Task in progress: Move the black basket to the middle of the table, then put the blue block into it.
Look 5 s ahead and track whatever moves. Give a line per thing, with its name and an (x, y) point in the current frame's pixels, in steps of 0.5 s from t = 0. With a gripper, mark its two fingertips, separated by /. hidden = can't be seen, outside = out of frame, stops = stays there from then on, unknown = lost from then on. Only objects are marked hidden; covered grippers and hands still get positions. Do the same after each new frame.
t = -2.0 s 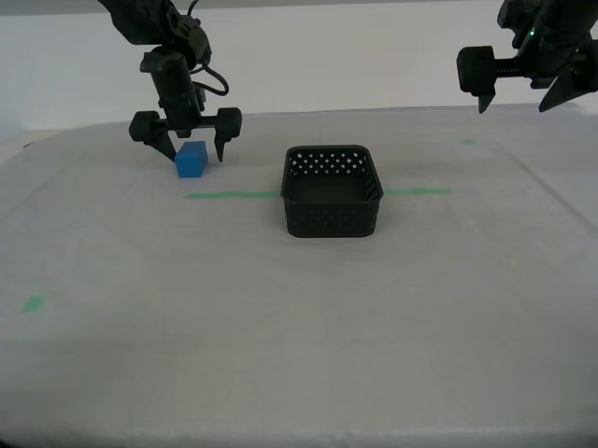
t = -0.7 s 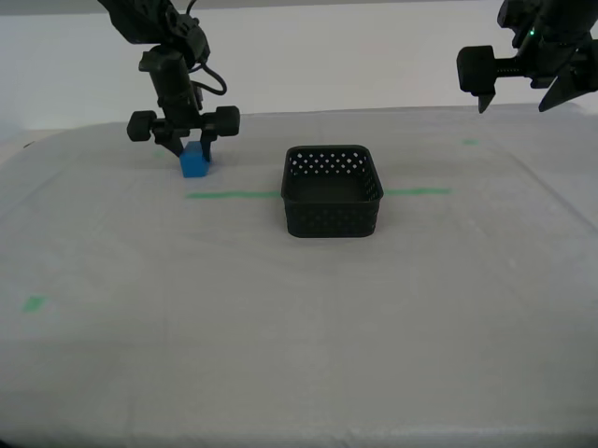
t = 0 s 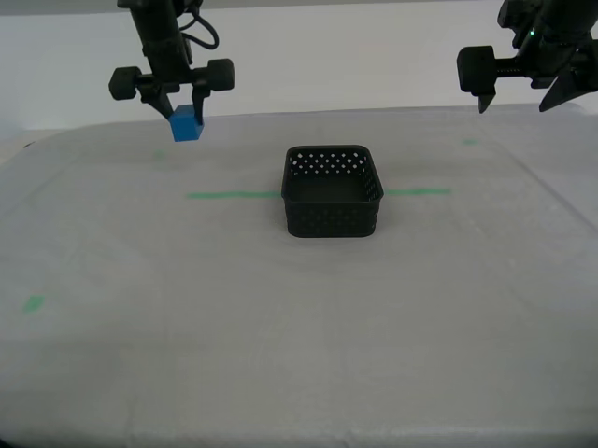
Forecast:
blue block: (186, 123) (224, 113) (276, 110) (297, 125) (308, 143) (317, 160) (321, 173) (324, 186) stops
left gripper: (173, 123)/(201, 125) (211, 114)/(239, 116) (263, 115)/(292, 113) (284, 129)/(313, 127) (294, 147)/(324, 144) (301, 161)/(334, 159) (299, 164)/(343, 160) (297, 167)/(352, 161) (302, 163)/(357, 159) (296, 150)/(351, 146) (264, 126)/(318, 123)

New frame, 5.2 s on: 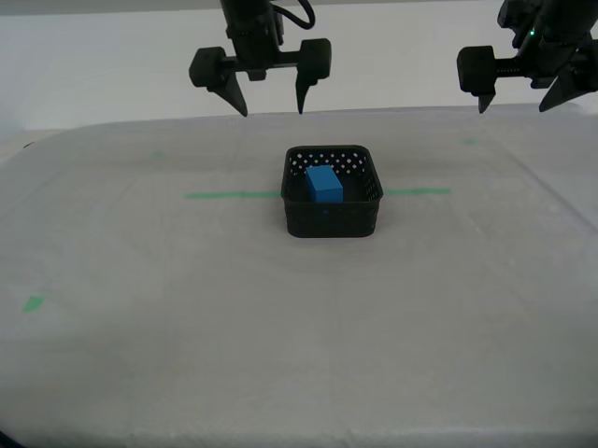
left gripper: (246, 117)/(300, 114) (223, 117)/(278, 114) (201, 117)/(255, 115) (180, 117)/(234, 115) (163, 118)/(218, 116) stops

